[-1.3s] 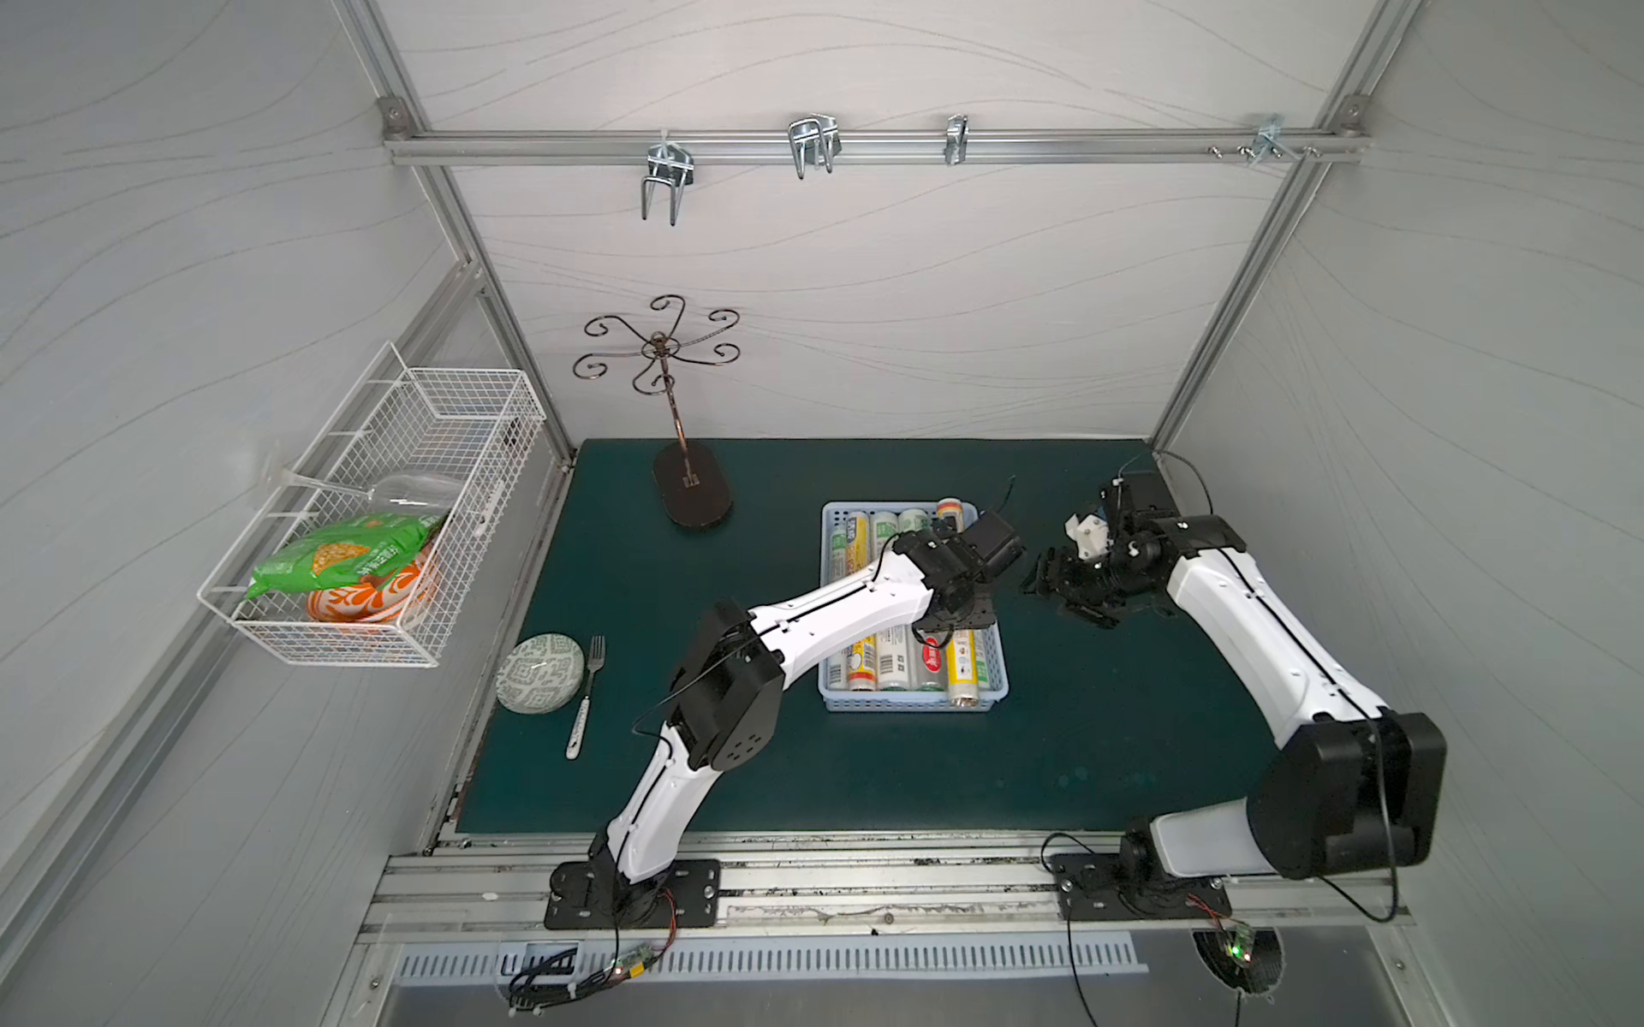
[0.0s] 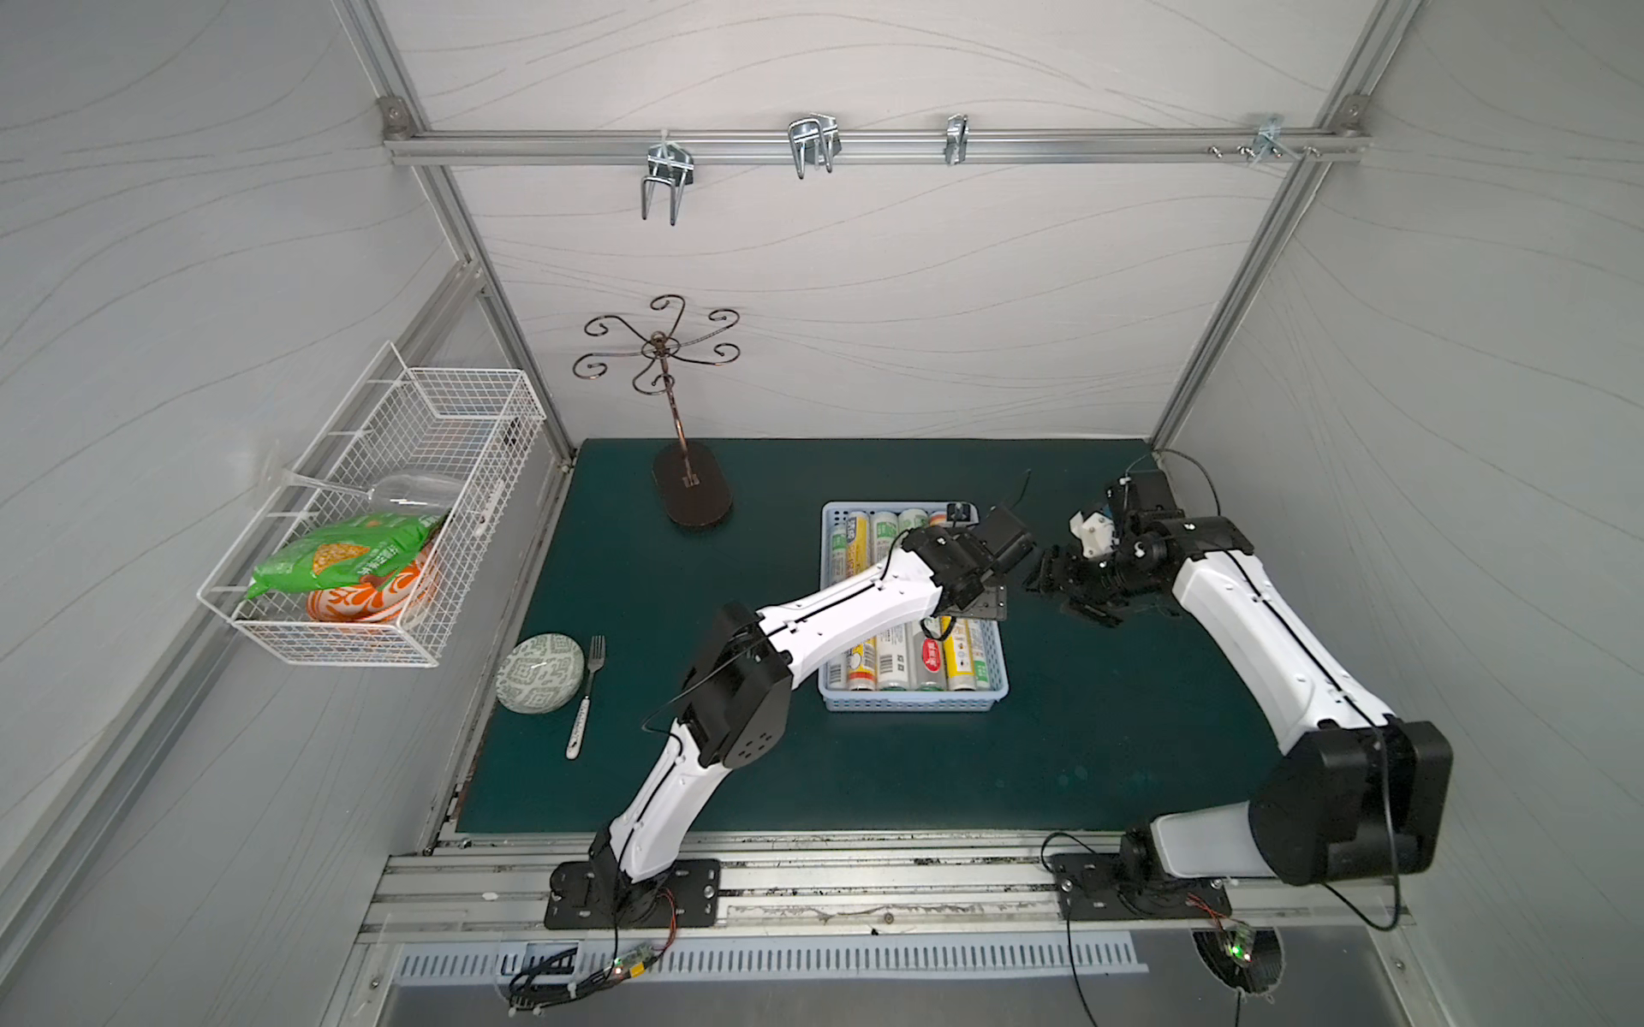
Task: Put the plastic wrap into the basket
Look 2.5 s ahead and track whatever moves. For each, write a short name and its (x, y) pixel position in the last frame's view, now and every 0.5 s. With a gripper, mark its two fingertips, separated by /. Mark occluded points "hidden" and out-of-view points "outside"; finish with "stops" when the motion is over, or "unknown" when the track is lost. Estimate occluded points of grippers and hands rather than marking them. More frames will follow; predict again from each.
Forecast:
robot's left gripper: (933, 594)/(987, 597) (873, 520)/(942, 533) (700, 519)/(767, 517) (618, 600)/(680, 587) stops
robot's right gripper: (1023, 589)/(1062, 609) (1032, 551)/(1080, 571) (1066, 539)/(1126, 560) (1071, 567)/(1132, 583) (1041, 578)/(1099, 583) (1039, 584)/(1097, 586)

